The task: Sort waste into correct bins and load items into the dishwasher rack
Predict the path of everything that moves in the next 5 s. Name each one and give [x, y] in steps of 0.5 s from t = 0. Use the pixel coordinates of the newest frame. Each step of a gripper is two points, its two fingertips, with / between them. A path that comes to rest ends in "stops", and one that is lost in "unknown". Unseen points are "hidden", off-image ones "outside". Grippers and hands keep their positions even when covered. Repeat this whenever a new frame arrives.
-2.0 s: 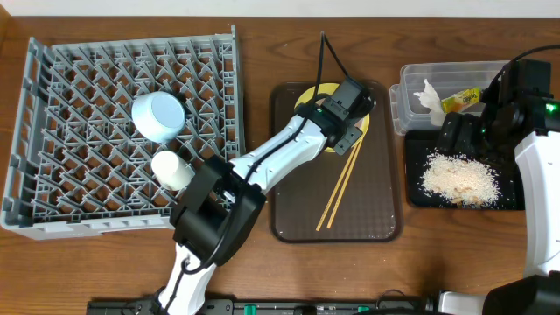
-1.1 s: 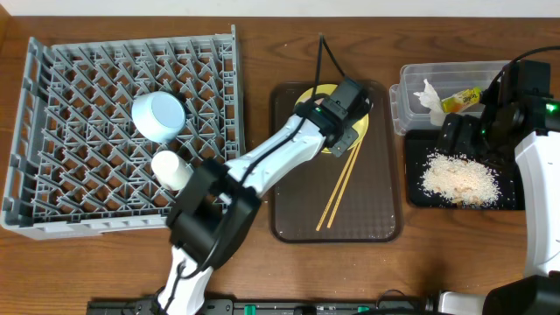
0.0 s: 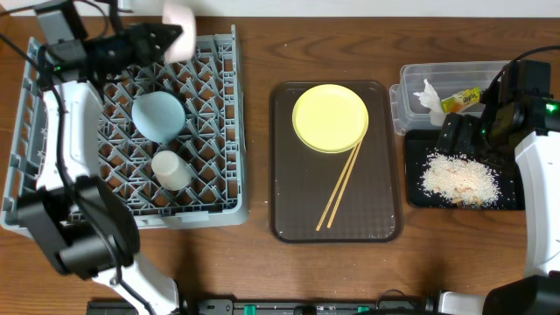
pink bowl: [179, 31] [172, 46] [167, 55] [163, 64] [160, 68] stops
yellow plate: [330, 118] [330, 118] [330, 118] [330, 118] [330, 118] [330, 118] [330, 118] [330, 118] [326, 116] [321, 114] [289, 103]
robot's left gripper: [177, 27]/[178, 27] [166, 36]/[166, 35] [165, 47]/[165, 46] [134, 68]/[138, 48] [109, 61]/[129, 38] [213, 79]/[252, 76] [311, 93]/[347, 108] [350, 124]/[375, 143] [348, 133]/[355, 138] [351, 132]/[352, 132] [327, 96]/[328, 97]
robot's right gripper: [440, 142]/[485, 159] [440, 141]/[485, 158] [440, 141]/[485, 159] [440, 142]/[485, 159] [439, 141]/[485, 159] [436, 137]/[481, 154] [439, 144]/[484, 161] [446, 148]/[493, 166] stops

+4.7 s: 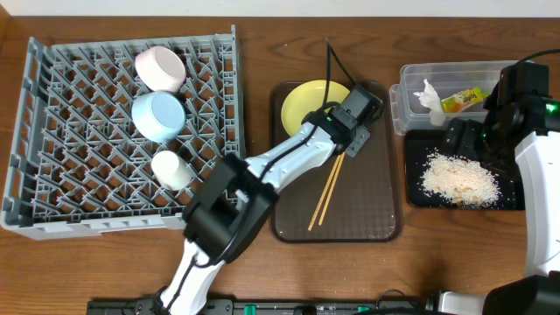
yellow plate: [319, 114] [273, 98] [227, 82] [200, 76] [203, 83] [205, 91] stops
wooden chopstick: [335, 179] [335, 179] [335, 179] [335, 179] [335, 179] [335, 179] [335, 179] [335, 179] [335, 179] [340, 181] [350, 184]
robot's left gripper: [351, 128]/[352, 129] [291, 72]/[292, 72] [205, 50]/[206, 49] [195, 64]/[195, 63] [173, 76]/[184, 58] [201, 75]/[237, 71] [283, 139]/[316, 149] [300, 170]/[328, 186] [299, 173]/[327, 189] [303, 178]/[330, 196] [320, 189]/[321, 190]

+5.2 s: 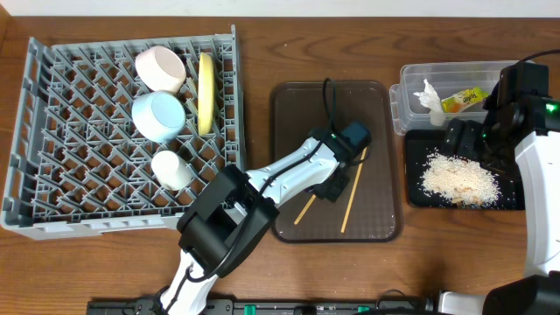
wooden chopstick: [322, 185] [271, 135] [229, 117] [221, 125] [223, 133] stops
wooden chopstick: [354, 186] [353, 185] [353, 185] [353, 185] [353, 185] [353, 185] [351, 183] [321, 158] [255, 101] [225, 107] [233, 123]
robot's left gripper: [318, 189]/[319, 190] [279, 139]/[280, 140] [222, 121]/[224, 121] [217, 123]/[235, 124] [303, 137]/[322, 145] [343, 186]/[361, 198] [345, 197]/[351, 202] [320, 175]/[321, 176] [249, 122]/[250, 122] [217, 121]/[226, 122] [209, 127]/[224, 127]

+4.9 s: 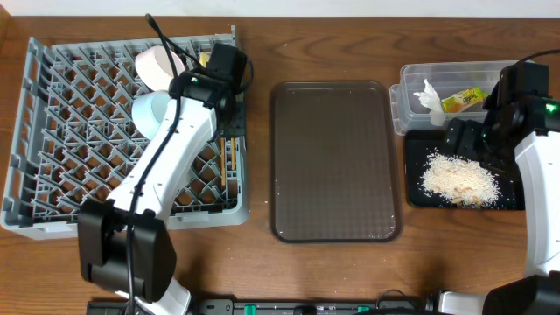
robot's left gripper: [212, 127]/[226, 128] [175, 116]/[210, 112] [149, 152]/[187, 145] [132, 195]/[179, 190] [128, 201]/[177, 195] [128, 201]/[177, 195] [128, 201]/[177, 196] [128, 201]/[177, 196] [128, 201]/[177, 196] [133, 205]/[181, 199] [159, 185]/[199, 182]
robot's right gripper: [445, 148]/[492, 166] [393, 112]/[436, 115] [387, 133]/[431, 135] [411, 160]/[462, 162] [412, 201]/[463, 204] [420, 181]/[472, 181] [418, 171]/[470, 169] [404, 181]/[452, 178] stops

